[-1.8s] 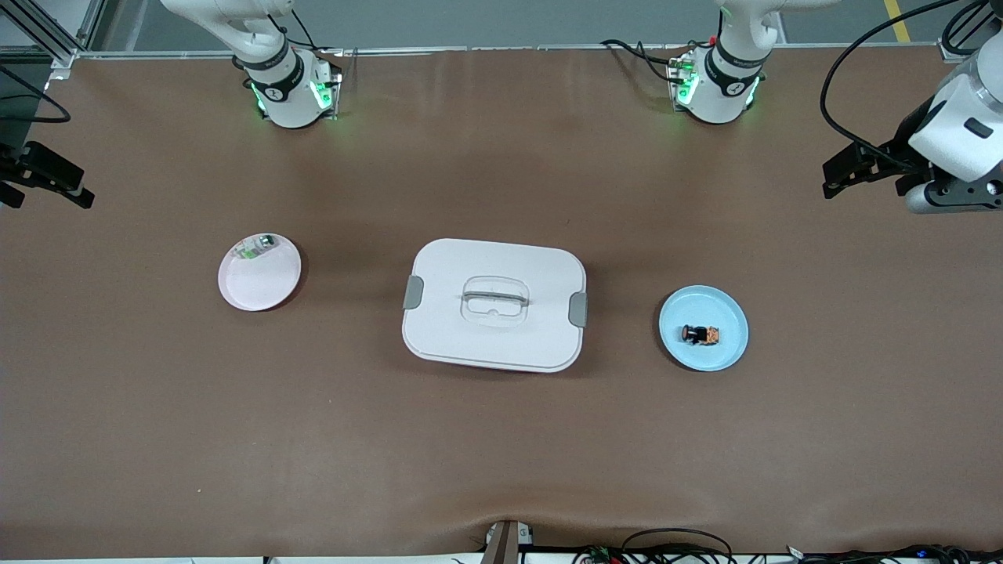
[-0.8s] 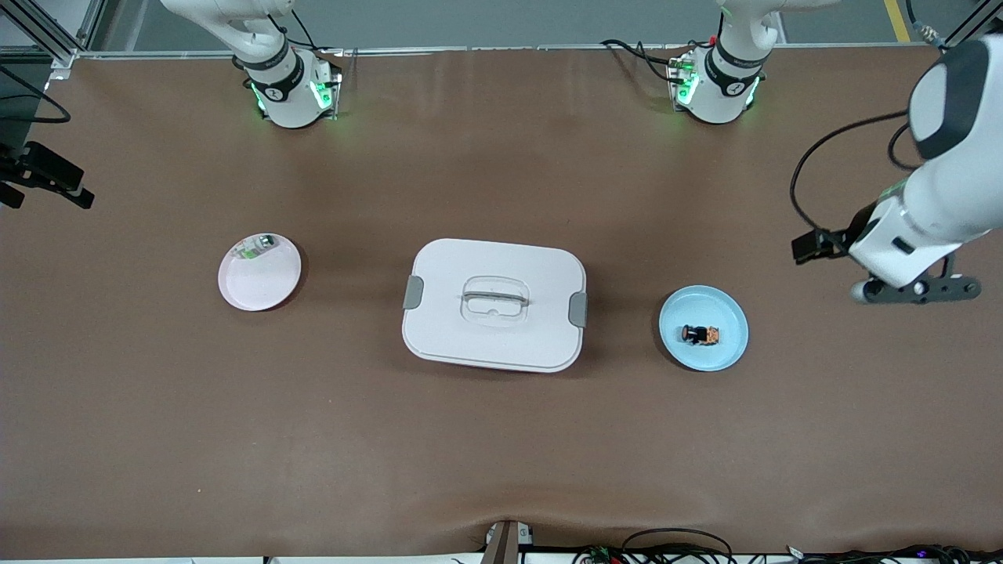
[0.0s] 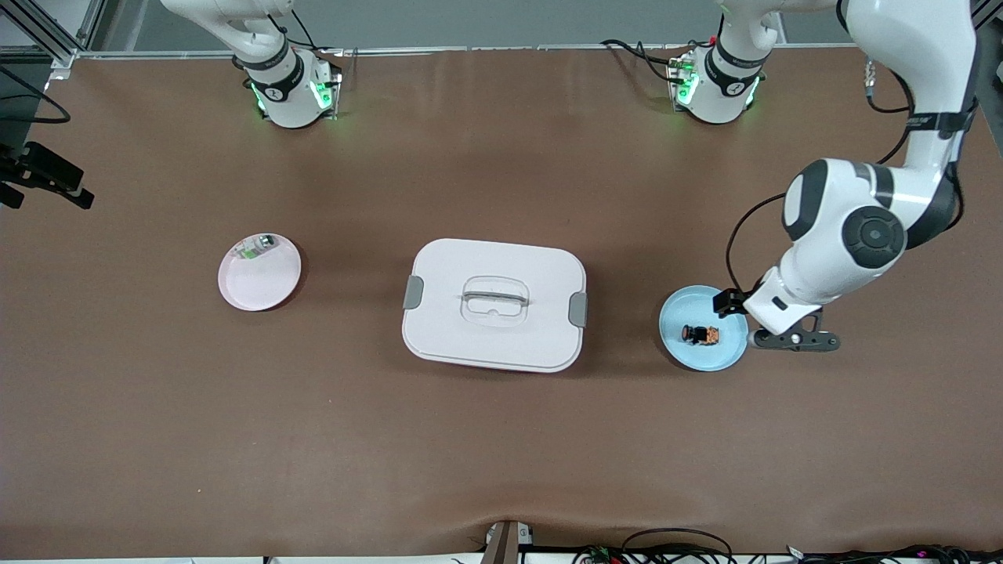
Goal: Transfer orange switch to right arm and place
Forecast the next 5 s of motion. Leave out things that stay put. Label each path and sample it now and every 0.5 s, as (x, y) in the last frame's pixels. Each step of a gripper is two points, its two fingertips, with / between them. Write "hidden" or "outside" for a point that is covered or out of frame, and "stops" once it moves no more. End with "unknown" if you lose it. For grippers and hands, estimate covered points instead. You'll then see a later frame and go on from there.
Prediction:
orange and black switch: (700, 335) (700, 335) (700, 335) (700, 335) (700, 334) (700, 326) (669, 300) (596, 258) (511, 221) (479, 203) (459, 190)
robot's left gripper: (723, 314)/(771, 316) (695, 322)/(739, 325) (683, 327)/(724, 331) (681, 332)/(719, 337) (684, 337)/(715, 341) (693, 327)/(729, 331) (655, 302)/(692, 302) (577, 260)/(610, 244) (496, 231)/(522, 205) (458, 223)/(479, 192) (443, 215)/(461, 182)
robot's right gripper: (23, 202)/(89, 203) (23, 202)/(89, 203) (23, 202)/(89, 203) (23, 204)/(89, 205) (28, 205)/(94, 205) (126, 177)/(185, 181) (276, 154)/(331, 152) (366, 157)/(410, 150) (403, 170)/(435, 167) (413, 184)/(444, 186) (427, 186)/(460, 187)

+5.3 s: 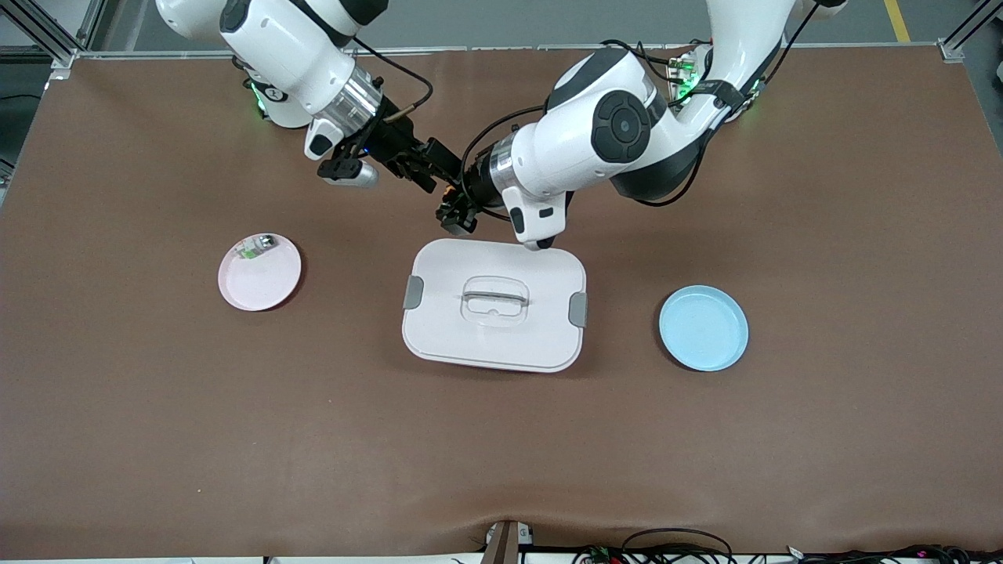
orange and black switch: (454, 186) (454, 186) (454, 186) (454, 187) (445, 194) (419, 207) (322, 210) (238, 235) (224, 256) (242, 263) (248, 279)
robot's left gripper: (441, 217)/(458, 183) (441, 217)/(458, 183) (441, 218)/(459, 184) (442, 219)/(459, 183) (453, 240)/(474, 191) (514, 271)/(534, 221) (625, 310)/(656, 268) (746, 318)/(796, 291) (829, 289)/(892, 270) (857, 225)/(926, 216) (853, 209)/(922, 201)
robot's right gripper: (435, 189)/(468, 191) (445, 193)/(469, 195) (453, 195)/(466, 196) (453, 195)/(467, 195) (454, 190)/(466, 190) (417, 189)/(433, 186) (302, 201)/(320, 192) (213, 236)/(224, 219) (203, 260)/(210, 245) (225, 268)/(230, 254) (231, 285)/(235, 271)

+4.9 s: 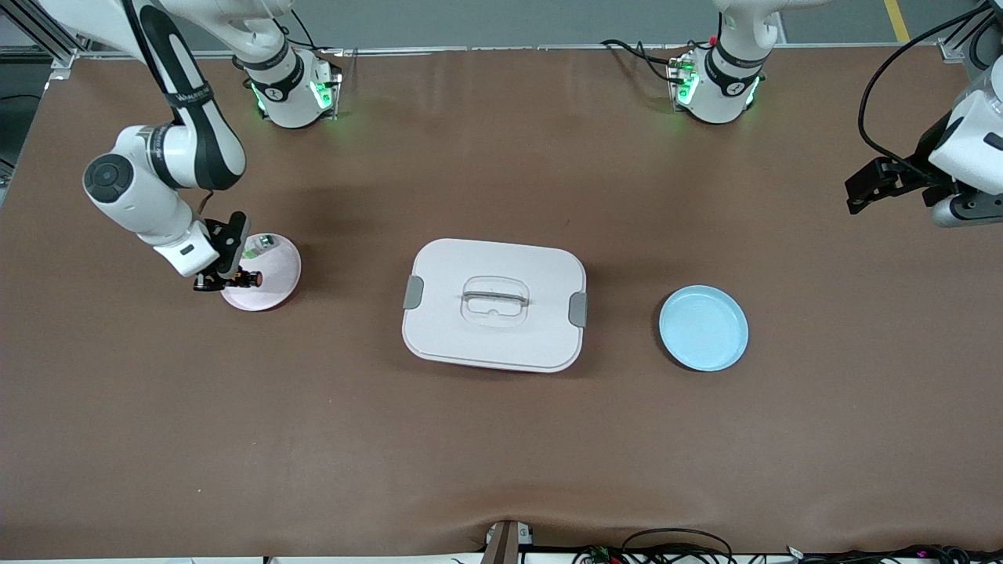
robot's right gripper: (230, 284)/(234, 270) (237, 287)/(241, 274) (246, 285)/(249, 272) (244, 282)/(248, 269) (241, 290)/(248, 265) (224, 297)/(236, 258) (190, 285)/(203, 240) (132, 264)/(161, 216) (64, 257)/(118, 214) (28, 240)/(99, 221) (18, 219)/(89, 217)

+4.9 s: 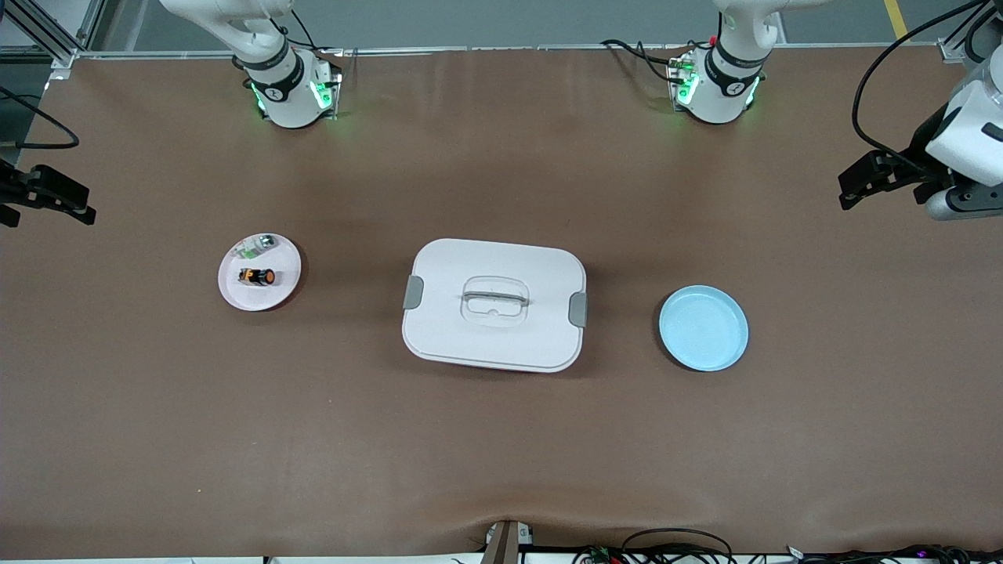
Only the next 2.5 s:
robot's right gripper: (19, 220)/(90, 218) (40, 204)/(107, 203) (51, 183)/(115, 182) (35, 186)/(102, 186) (29, 190)/(97, 190) (27, 190)/(95, 190)

